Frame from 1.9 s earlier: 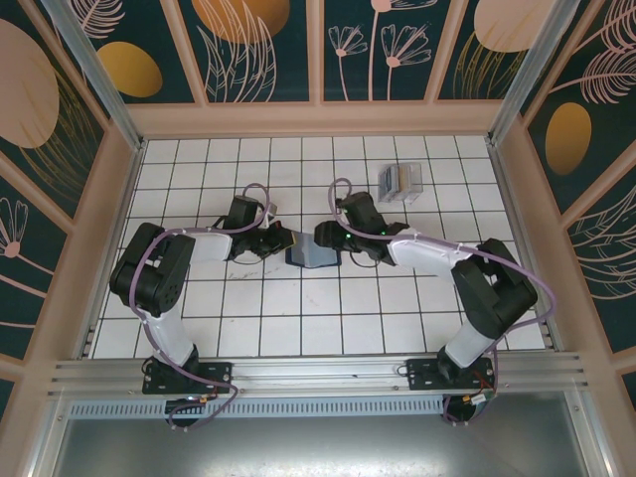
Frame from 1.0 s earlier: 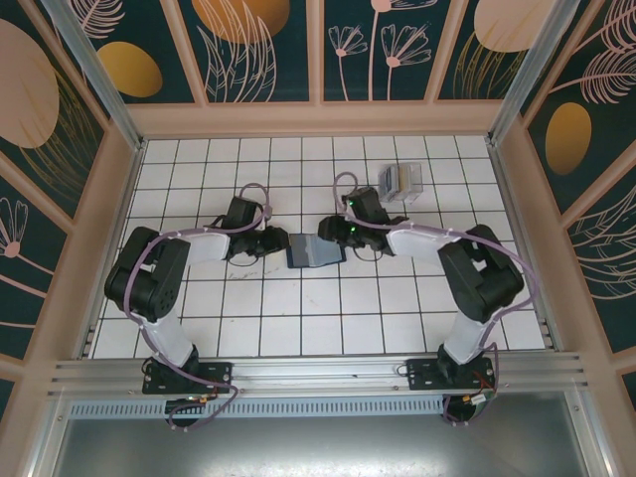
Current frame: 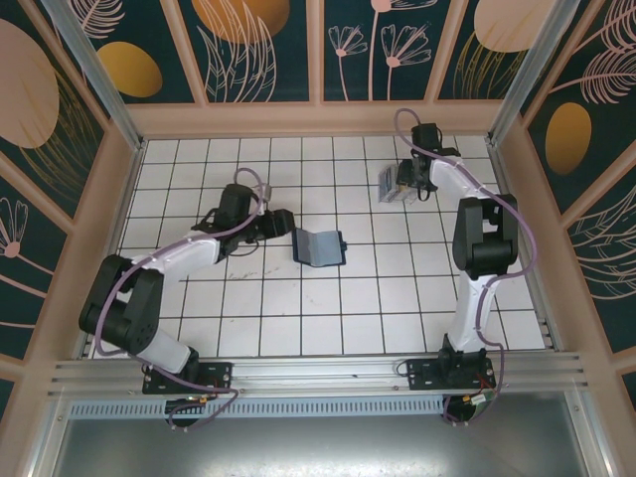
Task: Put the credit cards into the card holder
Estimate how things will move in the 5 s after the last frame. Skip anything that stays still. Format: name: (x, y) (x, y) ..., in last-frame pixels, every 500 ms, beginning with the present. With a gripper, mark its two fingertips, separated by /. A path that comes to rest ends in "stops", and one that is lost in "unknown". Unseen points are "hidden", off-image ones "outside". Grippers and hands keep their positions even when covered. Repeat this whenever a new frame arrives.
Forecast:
robot's left gripper: (279, 223)/(293, 220) (276, 236)/(291, 233) (276, 242)/(291, 239) stops
robot's right gripper: (405, 179)/(422, 182) (403, 179)/(415, 181) (407, 178)/(419, 179) (408, 178)/(418, 179) (413, 178)/(420, 178) (418, 177)/(419, 177) (418, 177)/(418, 177) (418, 175)/(418, 175) (416, 174)/(416, 174) (419, 172)/(419, 172) (416, 179)/(417, 179)

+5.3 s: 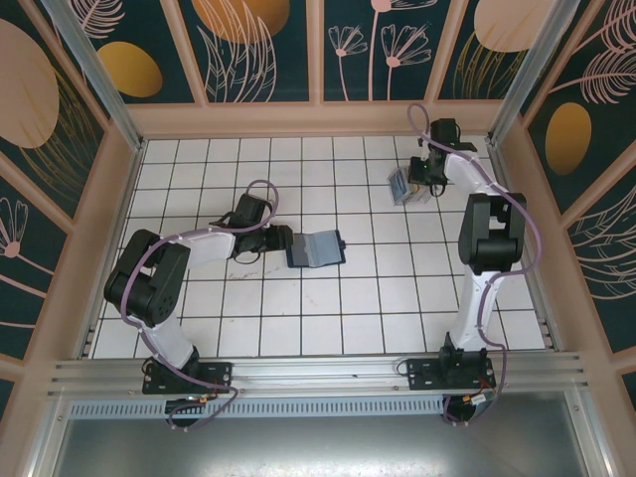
orange credit card: (415, 180) (415, 180) (415, 180) (415, 178) (394, 193) (358, 220) (322, 246) (323, 247) (324, 247) (321, 248) (318, 250)
robot's right gripper: (415, 179)/(415, 179) (413, 178)/(415, 178) (414, 179)/(414, 179) (414, 178)/(414, 178) (417, 167)/(417, 167) (348, 223)/(348, 223) (328, 245)/(328, 245) (332, 248)/(332, 248) (331, 246)/(331, 246) (328, 248)/(328, 248) (324, 251)/(324, 251)

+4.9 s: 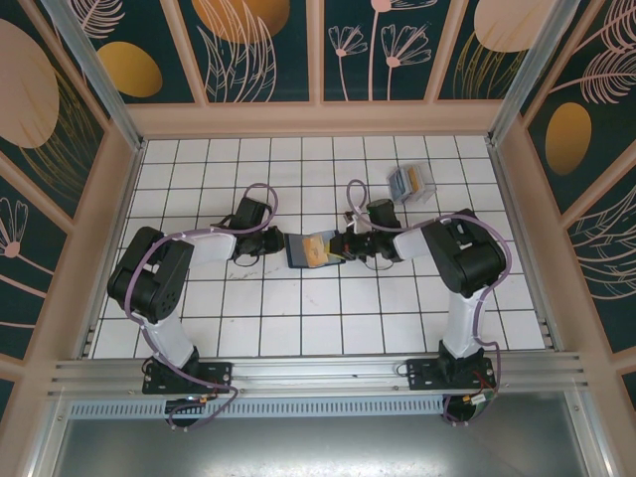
orange credit card: (319, 249) (315, 250) (315, 250) (315, 250) (315, 249) (317, 247) (319, 245) (316, 244) (311, 244) (306, 243) (304, 242)
robot's right gripper: (326, 250)/(326, 250) (321, 252)/(321, 252) (323, 249)/(323, 249) (323, 249)/(323, 249) (320, 250)/(320, 250) (323, 247)/(323, 248) (324, 247)/(324, 247) (320, 247)/(320, 247) (310, 245)/(310, 245) (307, 243)/(311, 246) (305, 244)/(309, 246)

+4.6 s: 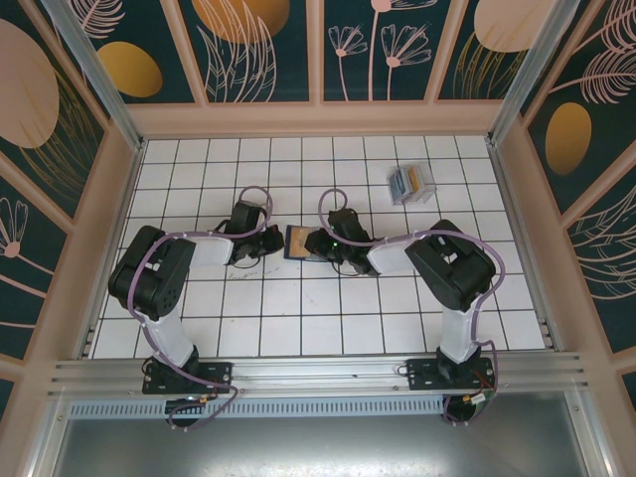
robot's left gripper: (282, 243)/(283, 242) (282, 243)/(283, 242) (281, 242)/(284, 241) (282, 242)/(285, 241) (282, 242)/(285, 241) (282, 242)/(285, 241) (282, 242)/(285, 241) (282, 242)/(285, 241) (280, 244)/(288, 239) (284, 243)/(292, 236) (285, 242)/(294, 234)
robot's right gripper: (307, 243)/(312, 245) (304, 244)/(308, 245) (306, 241)/(317, 243) (316, 238)/(330, 241) (316, 246)/(330, 251) (317, 249)/(319, 250) (323, 243)/(323, 243) (318, 240)/(324, 242) (306, 233)/(313, 235) (300, 231)/(307, 235) (335, 206)/(345, 210)

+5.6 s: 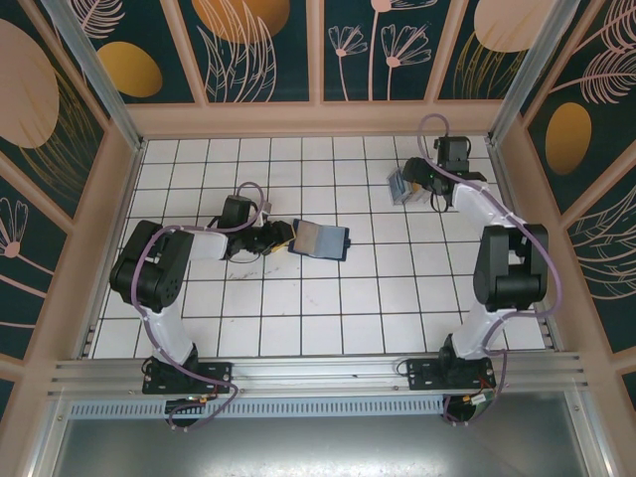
teal credit card: hidden hidden hidden hidden hidden (410, 175) (389, 192) (368, 209) (345, 230) (331, 243) (329, 241)
robot's left gripper: (285, 242)/(294, 236) (284, 243)/(293, 237) (282, 243)/(291, 237) (281, 244)/(290, 238) (281, 244)/(290, 238) (281, 244)/(290, 238) (281, 245)/(289, 240) (285, 250)/(292, 246) (296, 254)/(306, 249) (288, 239)/(292, 237) (289, 239)/(289, 239)
robot's right gripper: (410, 170)/(434, 179) (410, 173)/(427, 179) (406, 167)/(424, 173) (404, 173)/(419, 178) (405, 172)/(414, 175) (414, 173)/(414, 174) (427, 173)/(427, 173) (369, 206)/(369, 206) (337, 238)/(337, 238) (332, 240)/(332, 240) (330, 238)/(330, 238)

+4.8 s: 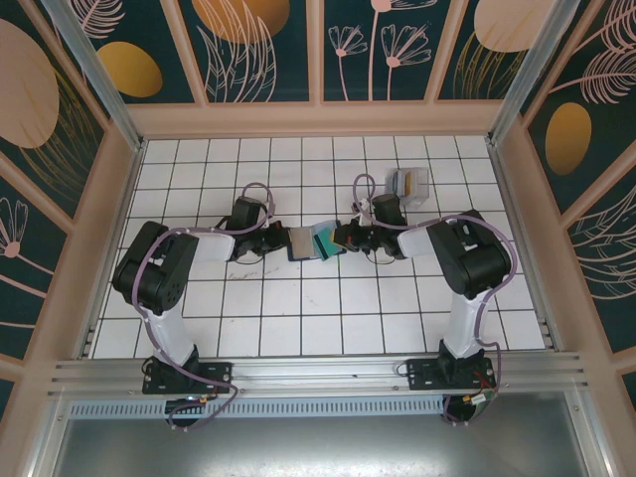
robot's right gripper: (331, 239)/(331, 239) (330, 236)/(330, 236) (329, 235)/(329, 235) (327, 236)/(327, 236) (329, 234)/(329, 235) (329, 235)/(329, 235) (325, 235)/(325, 235) (323, 234)/(323, 234) (322, 234)/(322, 234) stops

